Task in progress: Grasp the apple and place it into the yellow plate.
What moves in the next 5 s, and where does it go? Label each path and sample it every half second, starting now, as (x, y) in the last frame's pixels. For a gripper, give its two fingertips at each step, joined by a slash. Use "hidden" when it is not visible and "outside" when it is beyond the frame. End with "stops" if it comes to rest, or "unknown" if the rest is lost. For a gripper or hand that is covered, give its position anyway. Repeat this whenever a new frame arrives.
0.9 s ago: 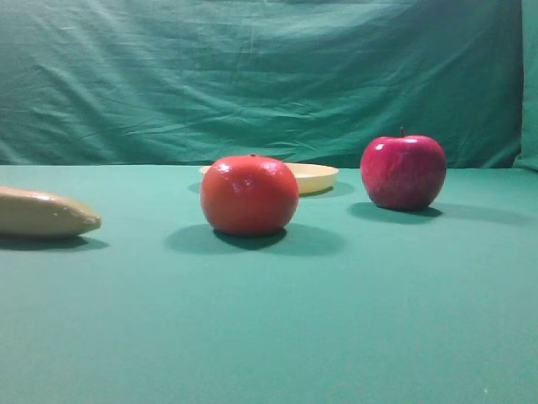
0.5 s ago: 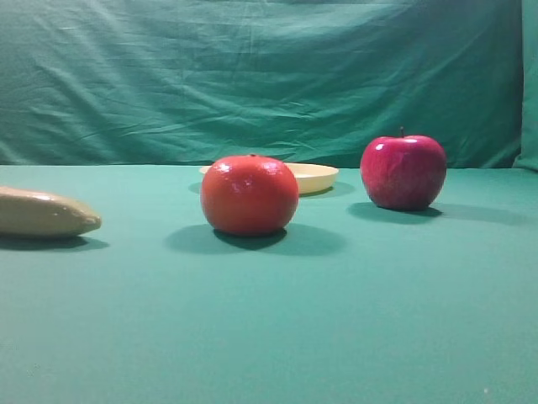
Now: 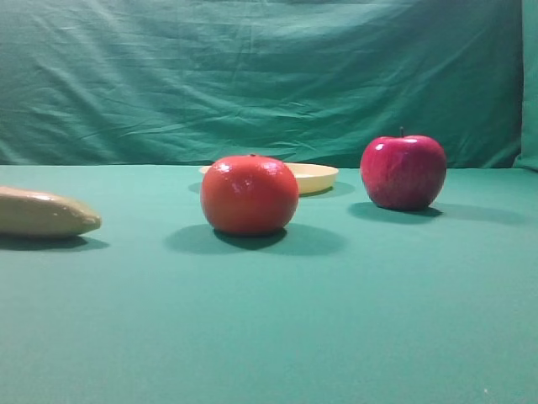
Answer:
red apple: (403, 173) (403, 173) (403, 173) (403, 173) (403, 173) (403, 173) (403, 173) (403, 173) (403, 172) (402, 169) (366, 114)
black robot gripper: outside outside outside outside outside outside outside (364, 89)/(419, 88) (366, 129)/(427, 117) (366, 193)/(424, 173) (338, 131)/(392, 116)

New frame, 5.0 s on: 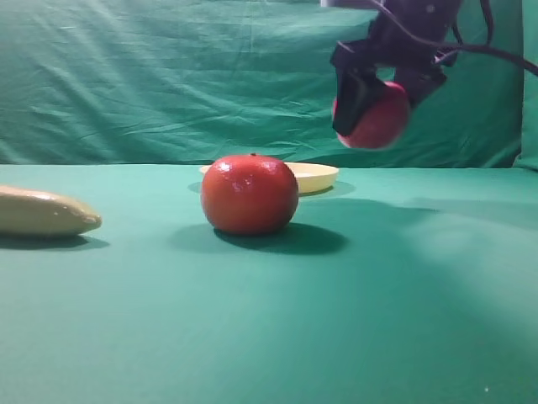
red apple: (371, 114) (313, 112) (278, 142) (266, 157) stops
black robot gripper: (342, 132)/(397, 116) (285, 124)/(333, 115) (250, 154)/(296, 148) (240, 163)/(292, 155) outside outside outside outside outside outside outside

